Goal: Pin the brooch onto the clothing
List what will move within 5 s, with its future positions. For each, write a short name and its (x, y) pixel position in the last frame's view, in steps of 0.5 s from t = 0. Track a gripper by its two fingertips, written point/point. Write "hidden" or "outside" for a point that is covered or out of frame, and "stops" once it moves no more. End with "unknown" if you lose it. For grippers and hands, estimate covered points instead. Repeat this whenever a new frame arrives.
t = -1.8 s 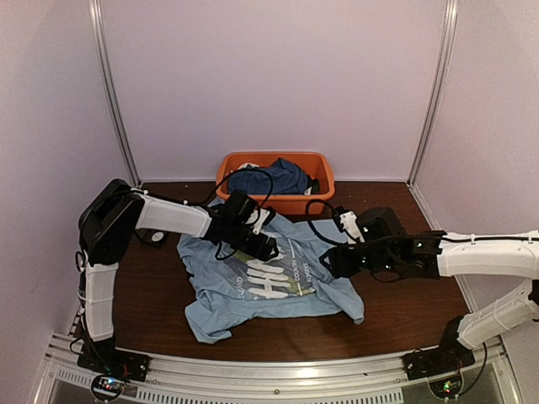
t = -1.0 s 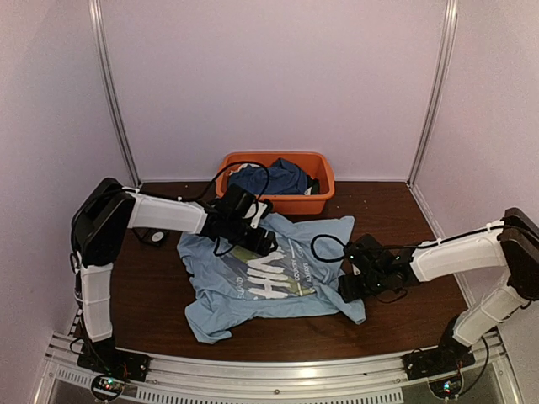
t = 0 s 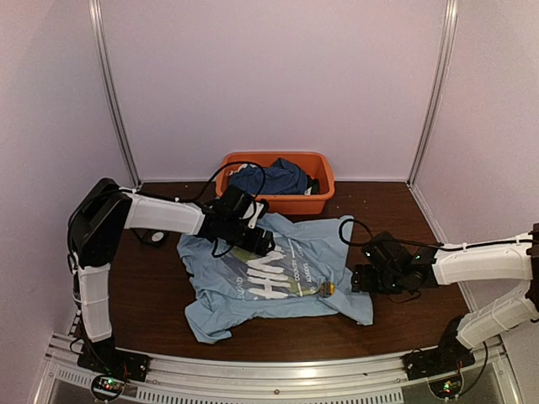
grey and yellow round brooch: (326, 290) (326, 290) (326, 290) (326, 290) (326, 290) (326, 290) (326, 290) (326, 290) (325, 290) (324, 291) (339, 291)
robot's right gripper: (352, 280)/(380, 282) (345, 281)/(368, 283) (350, 278)/(368, 282) (352, 267)/(382, 273) (364, 267)/(365, 268) (353, 280)/(370, 284) (346, 278)/(361, 283) (346, 278)/(365, 284) (344, 278)/(366, 288) (345, 285)/(349, 288) (375, 275)/(375, 275)

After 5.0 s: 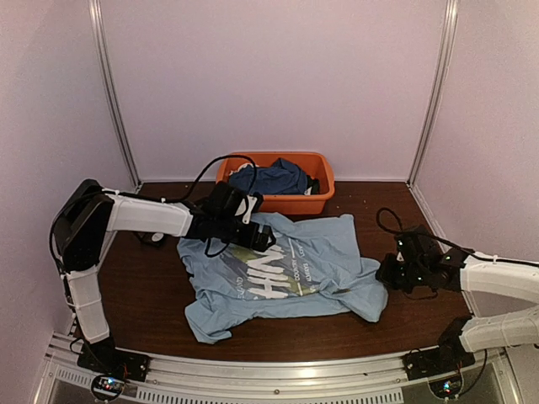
light blue T-shirt: (275, 273) (306, 281) (307, 281) (307, 281) (309, 276) stops
grey and yellow round brooch: (341, 291) (379, 303) (380, 302) (380, 301) (376, 289) stops
robot's left gripper: (249, 235)/(275, 242) (245, 236)/(271, 242) (224, 243)/(253, 252) (228, 260)/(245, 267) (237, 246)/(248, 250) (211, 233)/(240, 244) (151, 230)/(181, 228) (149, 227)/(175, 224) (150, 232)/(173, 230) stops
robot's right gripper: (378, 275)/(378, 275) (411, 272)/(423, 279) (374, 243)/(393, 249) (354, 257)/(371, 259) (355, 236)/(370, 240) (349, 219)/(373, 228) (323, 223)/(351, 225) (314, 233)/(342, 233) (314, 236)/(341, 235) stops

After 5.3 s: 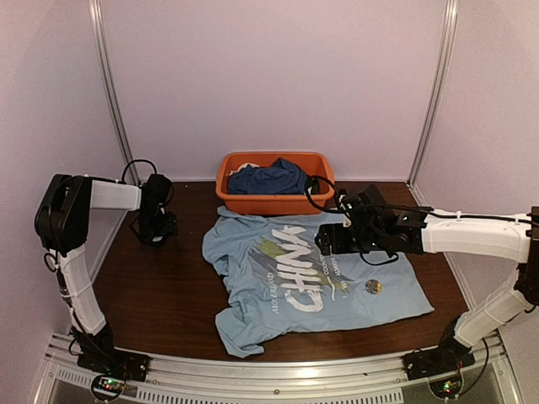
white-backed round brooch: (157, 237) (157, 237) (157, 237) (158, 237) (158, 236) (158, 235) (159, 233) (161, 231) (182, 224) (218, 223) (263, 235)
robot's left gripper: (151, 235)/(172, 233) (151, 235)/(172, 233) (151, 236)/(173, 233) (153, 237)/(172, 234) (157, 236)/(170, 234) (160, 233)/(167, 232) (162, 230)/(165, 229) (162, 228)/(165, 228) (165, 221)/(166, 221) (219, 221)/(221, 221) (263, 234)/(264, 234)
robot's right gripper: (316, 240)/(343, 239) (316, 240)/(343, 239) (315, 241)/(343, 239) (315, 242)/(342, 241) (315, 243)/(342, 241) (314, 245)/(341, 243) (313, 246)/(341, 243) (313, 247)/(340, 244) (310, 246)/(339, 242) (305, 241)/(331, 221) (301, 270)/(316, 235)

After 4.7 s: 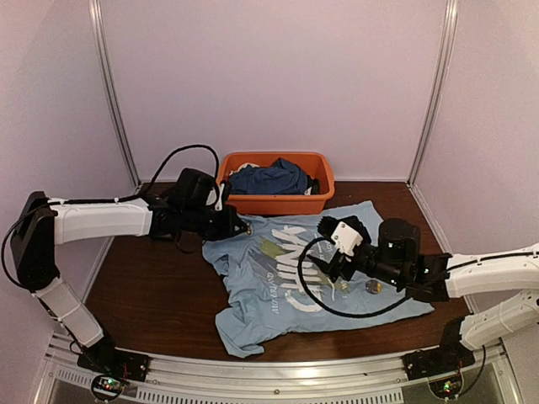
white-backed round brooch: (248, 229) (278, 240) (283, 237) (287, 242) (290, 247) (291, 248) (290, 249) (291, 240) (295, 239) (304, 253) (310, 262)
robot's left gripper: (244, 229)/(246, 228) (272, 240)/(273, 240) (278, 238)/(279, 237) (281, 244)/(282, 244) (286, 247)/(286, 247) (286, 250)/(286, 249) (285, 249)/(286, 248) (274, 242)/(284, 233) (241, 210)/(264, 214) (275, 230)/(282, 251) (303, 242)/(308, 261)
robot's right gripper: (308, 257)/(328, 224) (292, 274)/(302, 244) (292, 265)/(300, 246) (287, 257)/(295, 238) (282, 255)/(290, 237) (284, 252)/(294, 232) (288, 247)/(291, 241) (292, 246)/(292, 246) (293, 221)/(293, 221) (304, 266)/(304, 266) (304, 278)/(304, 278)

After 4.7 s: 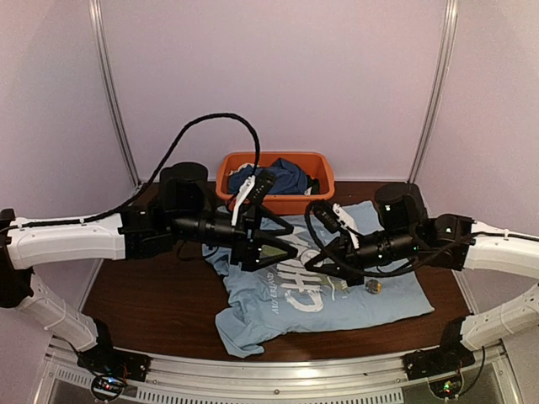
white-backed round brooch: (310, 259) (309, 265) (310, 268) (312, 264) (298, 244) (295, 227) (297, 224) (297, 222) (297, 223) (297, 232) (306, 258)
robot's left gripper: (292, 230)/(296, 253) (302, 249)/(307, 266) (304, 261)/(306, 267) (308, 263)/(308, 264) (286, 245)/(287, 245) (289, 226)/(290, 227) (290, 225)/(291, 225) (290, 223)/(290, 223) (290, 222)/(290, 222) (270, 217)/(273, 231) (288, 231)/(302, 251)
robot's right gripper: (306, 268)/(306, 268) (305, 277)/(305, 277) (306, 276)/(306, 276) (309, 273)/(311, 269) (322, 261)/(328, 242) (306, 242)/(307, 236) (302, 235)/(302, 233) (302, 230)/(302, 229) (300, 230)/(300, 230) (300, 238)/(300, 238) (316, 273)/(316, 273)

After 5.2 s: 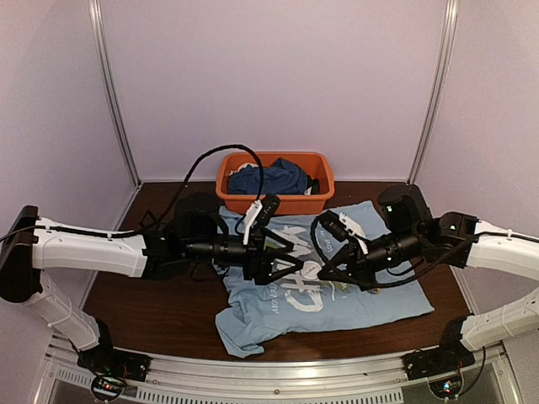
white-backed round brooch: (311, 270) (312, 273) (313, 266) (311, 265) (305, 265) (296, 256) (293, 245) (293, 246) stops
robot's left gripper: (292, 247)/(302, 265) (305, 259)/(308, 268) (308, 264)/(308, 264) (305, 263)/(305, 264) (300, 262)/(300, 262) (287, 249)/(287, 250) (286, 243)/(286, 244) (286, 244)/(286, 244) (285, 247)/(285, 248) stops
robot's right gripper: (319, 276)/(319, 276) (320, 278)/(320, 278) (319, 283)/(321, 271) (315, 274)/(317, 263) (311, 270)/(312, 264) (309, 261)/(311, 253) (306, 243)/(307, 237) (301, 241)/(302, 237) (299, 243)/(299, 240) (294, 251)/(294, 249) (294, 252)/(294, 252)

